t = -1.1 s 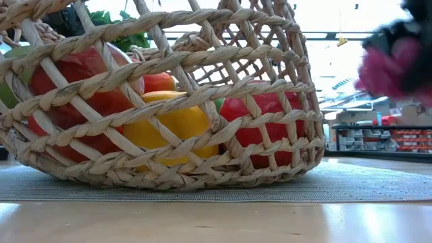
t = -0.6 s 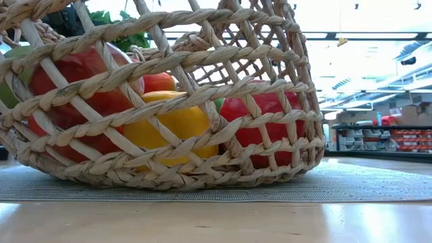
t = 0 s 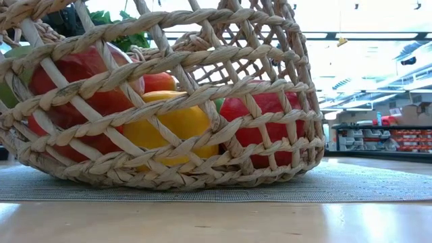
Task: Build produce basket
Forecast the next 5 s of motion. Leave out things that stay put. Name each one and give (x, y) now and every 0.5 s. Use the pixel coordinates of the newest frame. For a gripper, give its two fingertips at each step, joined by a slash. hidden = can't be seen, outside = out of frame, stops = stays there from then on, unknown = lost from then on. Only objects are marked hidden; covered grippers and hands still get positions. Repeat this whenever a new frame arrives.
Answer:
pink dragon fruit: hidden hidden hidden (130, 36) (132, 54) (135, 72) (135, 76) (135, 76) (134, 79) stops
right gripper: outside outside outside (93, 26)/(116, 39) outside outside (277, 4)/(278, 7) (311, 24)/(303, 40) (324, 35)/(314, 54) (326, 51)/(317, 68) (322, 75)/(317, 90)

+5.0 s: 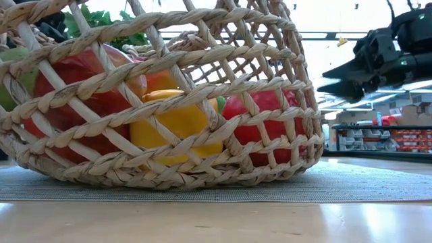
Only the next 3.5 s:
right gripper: (322, 75)/(317, 90) (323, 83)/(319, 101) stops

